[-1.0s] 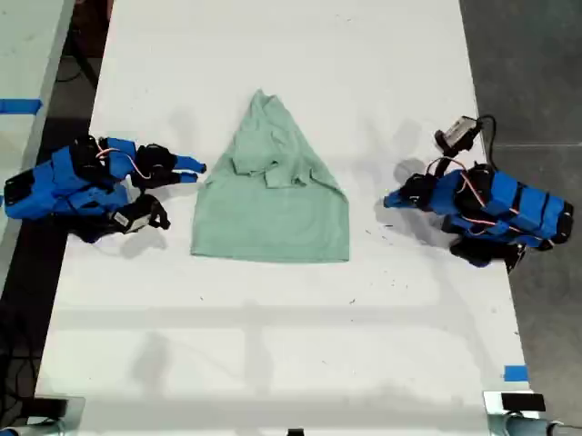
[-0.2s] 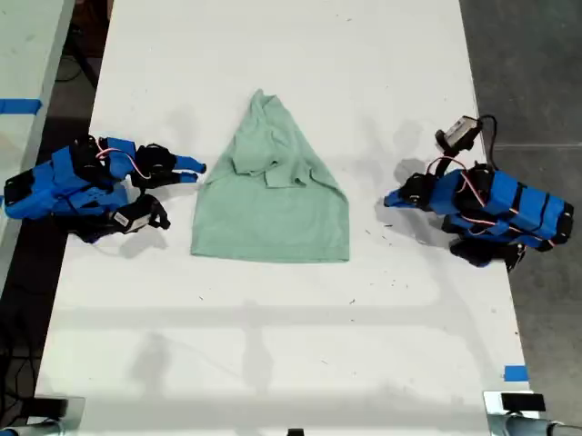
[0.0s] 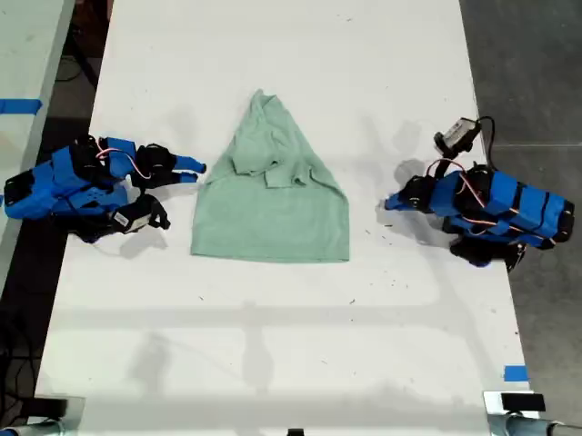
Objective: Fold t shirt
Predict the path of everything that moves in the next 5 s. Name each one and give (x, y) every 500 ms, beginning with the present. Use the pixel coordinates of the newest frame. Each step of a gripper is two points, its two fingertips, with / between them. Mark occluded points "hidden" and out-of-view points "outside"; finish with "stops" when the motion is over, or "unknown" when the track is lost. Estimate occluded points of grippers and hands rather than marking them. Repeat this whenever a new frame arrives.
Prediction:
robot's right gripper: (389, 203)/(390, 204) (376, 208)/(386, 210) (361, 215)/(375, 215) (346, 216)/(356, 216) (346, 205)/(349, 205) (285, 202)/(288, 201) (284, 196)/(304, 193) (358, 190)/(359, 191) (376, 202)/(377, 202) (385, 204)/(386, 204) (385, 203)/(386, 204)

